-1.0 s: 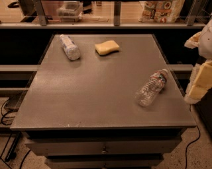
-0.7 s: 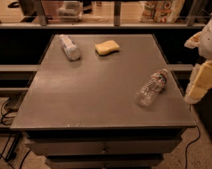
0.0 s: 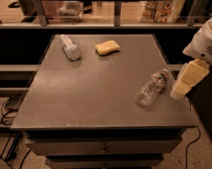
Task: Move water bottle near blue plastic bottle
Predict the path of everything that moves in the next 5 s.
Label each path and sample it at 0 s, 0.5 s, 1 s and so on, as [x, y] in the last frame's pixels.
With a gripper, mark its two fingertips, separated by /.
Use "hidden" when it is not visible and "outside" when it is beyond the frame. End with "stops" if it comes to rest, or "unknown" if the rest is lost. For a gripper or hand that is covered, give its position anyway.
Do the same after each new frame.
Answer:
clear water bottle with red label: [152, 88] [152, 88] [152, 88] [152, 88] [152, 88] [152, 88] [151, 87] [156, 84] [154, 79] [154, 69] [152, 61]
robot gripper: [176, 96]/[176, 88] [164, 93]/[165, 87] [160, 92]/[162, 86] [151, 88]/[155, 84] [147, 85]/[152, 84] [145, 84]/[150, 86] [142, 84]/[150, 88] [147, 85]/[158, 87] [145, 83]/[157, 83] [146, 74]/[158, 74] [144, 66]/[156, 66]

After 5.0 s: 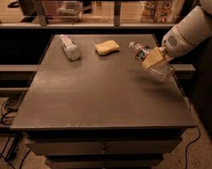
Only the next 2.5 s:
clear water bottle with red label: [152, 61] [141, 61] [119, 57] [104, 52] [96, 47] [93, 44]
robot gripper: [144, 66]/[156, 66] [133, 66]/[145, 65] [112, 62]/[124, 61] [97, 56]/[108, 57] [89, 50]/[101, 52] [87, 47]/[98, 50]

